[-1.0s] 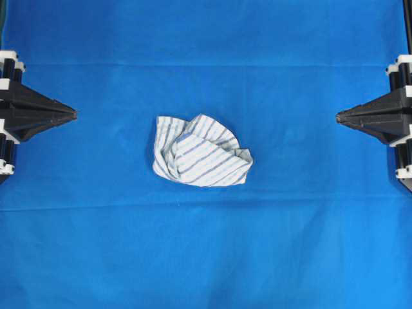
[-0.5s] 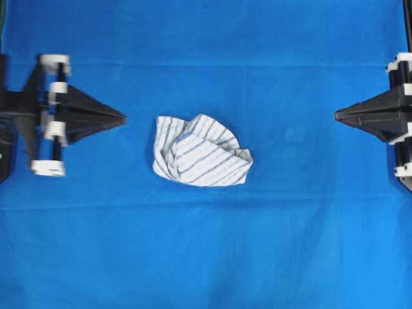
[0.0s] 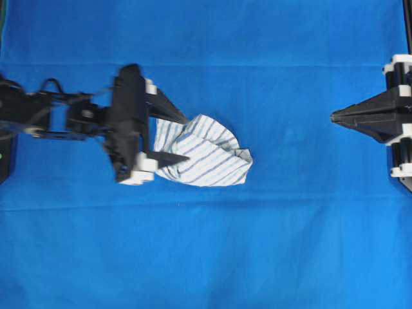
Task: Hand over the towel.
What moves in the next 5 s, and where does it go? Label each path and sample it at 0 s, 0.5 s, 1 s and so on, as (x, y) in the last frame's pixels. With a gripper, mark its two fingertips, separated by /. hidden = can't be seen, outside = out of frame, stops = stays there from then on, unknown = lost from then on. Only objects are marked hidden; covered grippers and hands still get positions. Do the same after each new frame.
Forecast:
white towel with blue stripes: (200, 153) (200, 153) (203, 154) (217, 142) (223, 129) (220, 118) (220, 116) (217, 116) (214, 117) (210, 118) (216, 122)
robot's left gripper: (187, 118)/(187, 160) (204, 136)/(205, 177) (201, 155)/(201, 159) (221, 130)/(221, 136) (198, 94)/(197, 102) (197, 94)/(197, 102) (198, 95)/(197, 102) (198, 95)/(198, 103) (198, 95)/(198, 103) (194, 70)/(192, 131) (106, 57)/(101, 126)
robot's right gripper: (326, 124)/(325, 109) (321, 126)/(320, 112) (319, 127)/(318, 112) (320, 126)/(319, 112) (320, 124)/(319, 110) (295, 131)/(293, 99) (215, 148)/(213, 93) (163, 149)/(164, 94) (165, 131)/(165, 116) (166, 131)/(166, 116) (194, 129)/(193, 114)

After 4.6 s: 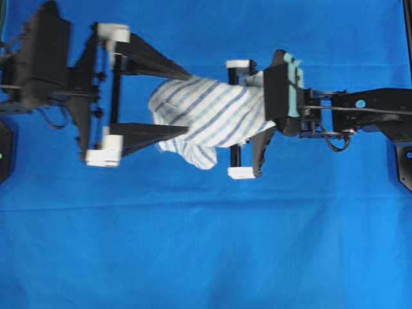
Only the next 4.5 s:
white towel with blue stripes: (209, 118) (217, 122) (225, 127) (225, 132) (219, 138) (213, 143) (209, 147) stops
robot's left gripper: (183, 67)/(181, 133) (100, 59)/(94, 127) (100, 63)/(95, 130) (103, 66)/(97, 132) (104, 67)/(99, 132) (104, 67)/(99, 133) (104, 67)/(99, 132) (106, 68)/(101, 133) (95, 69)/(90, 134) (53, 82)/(47, 142)
robot's right gripper: (169, 131)/(168, 115) (198, 129)/(198, 113) (204, 133)/(204, 119) (210, 155)/(210, 143) (208, 159)/(208, 147) (200, 172)/(201, 132) (207, 158)/(208, 111) (257, 139)/(256, 81) (273, 132)/(273, 73) (346, 140)/(343, 84)

